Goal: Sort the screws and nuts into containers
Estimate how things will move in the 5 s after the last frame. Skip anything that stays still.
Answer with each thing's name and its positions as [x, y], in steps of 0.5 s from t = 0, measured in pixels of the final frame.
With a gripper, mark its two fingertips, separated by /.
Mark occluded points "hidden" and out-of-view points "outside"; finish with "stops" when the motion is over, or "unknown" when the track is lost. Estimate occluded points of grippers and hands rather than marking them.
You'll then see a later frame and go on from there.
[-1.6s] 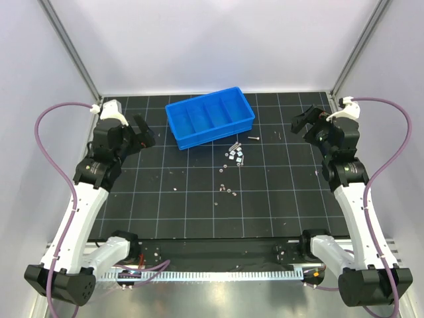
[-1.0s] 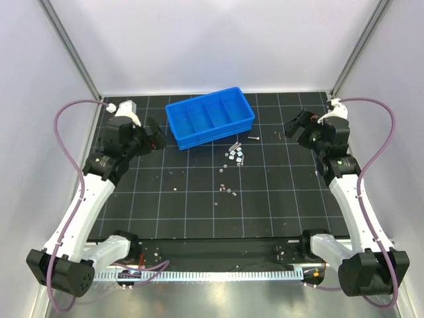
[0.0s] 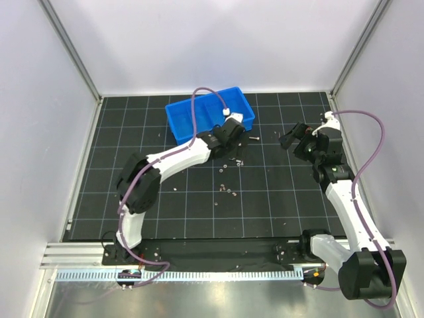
left gripper: [239, 158]/[228, 155] [226, 142]/[213, 142] [212, 127]/[199, 128] [200, 113]/[186, 116] [200, 114]/[186, 117] [190, 111]/[176, 115] [181, 112]/[167, 116] [193, 122]/[179, 125] [213, 136]/[200, 137] [222, 141]/[210, 141] [231, 145]/[221, 145]
right gripper: [282, 146]/[296, 155] [272, 145]/[284, 148] [262, 143]/[272, 142] [253, 141]/[261, 136] [254, 140]/[258, 138] [260, 137]/[263, 137] [252, 118]/[256, 118] [241, 104]/[249, 104] [243, 106]/[256, 105] [250, 120]/[264, 120] [258, 133]/[271, 135]

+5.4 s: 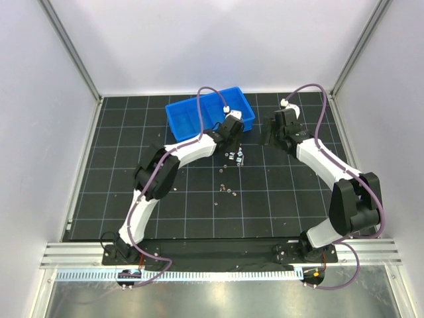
left gripper: [237, 149]/[229, 148] [236, 149]/[231, 148] [235, 148]/[231, 147] [237, 139]/[230, 139] [240, 128]/[229, 128] [237, 119]/[223, 119] [219, 118]/[205, 119] [201, 116]/[186, 119] [189, 115]/[175, 119] stops
right gripper: [264, 144]/[277, 146] [265, 145]/[278, 148] [266, 145]/[279, 148] [264, 145]/[277, 147] [261, 144]/[273, 147] [253, 144]/[266, 147] [242, 146]/[254, 147] [231, 148]/[242, 147] [224, 149]/[234, 148] [228, 148]/[231, 148] [233, 145]/[237, 145]

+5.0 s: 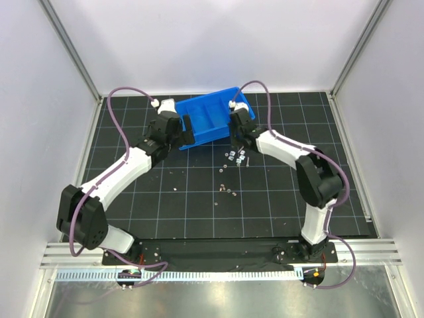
silver screw: [248, 162] [254, 161] [256, 161] [254, 162] [254, 162] [254, 162] [250, 146] hidden [234, 118] [233, 111] [233, 112]
left gripper: [186, 115]/[172, 119] [184, 115]/[170, 119] [182, 114]/[168, 118] [180, 113]/[166, 118] [180, 115]/[166, 119] [180, 115]/[166, 119] [178, 115]/[164, 119] [178, 115]/[164, 119] [176, 115]/[162, 119] [176, 118]/[162, 123] [174, 121]/[160, 125]
right gripper: [234, 145]/[237, 145] [234, 125]/[242, 124] [239, 122]/[250, 122] [250, 141]/[262, 142] [254, 158]/[262, 158] [252, 163]/[257, 163] [249, 143]/[253, 143] [233, 101]/[237, 101] [227, 111]/[238, 109] [244, 121]/[256, 123] [242, 138]/[253, 140]

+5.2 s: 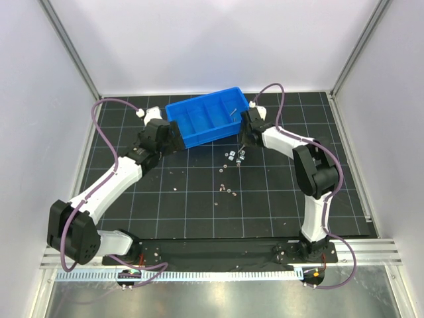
silver screw: [242, 148] [239, 148] hidden hidden hidden [238, 119] stops
square nut: [242, 152] [245, 153] [255, 156] stops
right gripper: [241, 144]/[252, 146] [237, 148]/[244, 149] [240, 150]/[244, 150] [238, 122]/[242, 122] [236, 103]/[242, 103] [236, 114]/[248, 114] [253, 149]/[264, 150] [252, 154]/[262, 154] [252, 156]/[259, 156] [252, 155]/[257, 155] [249, 148]/[253, 148]

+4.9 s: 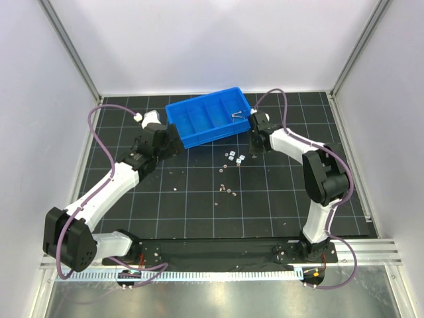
square nut: [242, 157] [242, 157] [242, 157] [242, 157] hidden [242, 157] hidden hidden hidden [217, 123] [217, 123]
left gripper: [172, 125]/[158, 130] [172, 126]/[158, 131] [171, 119]/[157, 124] [170, 112]/[156, 117] [168, 117]/[154, 121] [165, 118]/[150, 122] stops
right gripper: [252, 154]/[256, 154] [225, 106]/[230, 107] [234, 128]/[242, 130] [243, 151]/[254, 153] [242, 157]/[252, 161] [237, 155]/[247, 160] [238, 157]/[245, 160] [239, 158]/[243, 160] [232, 136]/[236, 138] [219, 118]/[226, 120] [218, 129]/[229, 131]

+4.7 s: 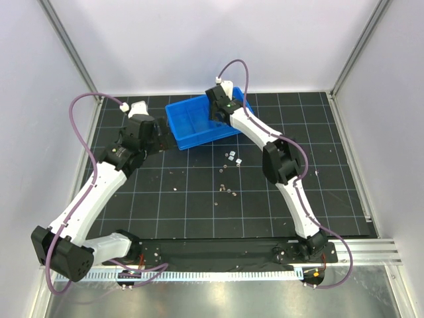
square nut: [238, 161] [238, 161] [238, 161] [238, 161] [238, 161] [238, 161] hidden [219, 124] hidden hidden hidden
right gripper: [211, 120]/[222, 122] [224, 137]/[235, 139] [233, 151]/[244, 154] [233, 158]/[242, 162] [235, 160]/[241, 163] [233, 155]/[238, 157] [223, 133]/[228, 134] [211, 118]/[221, 119] [224, 125]/[236, 125] [225, 149]/[237, 149] [225, 155]/[235, 155]

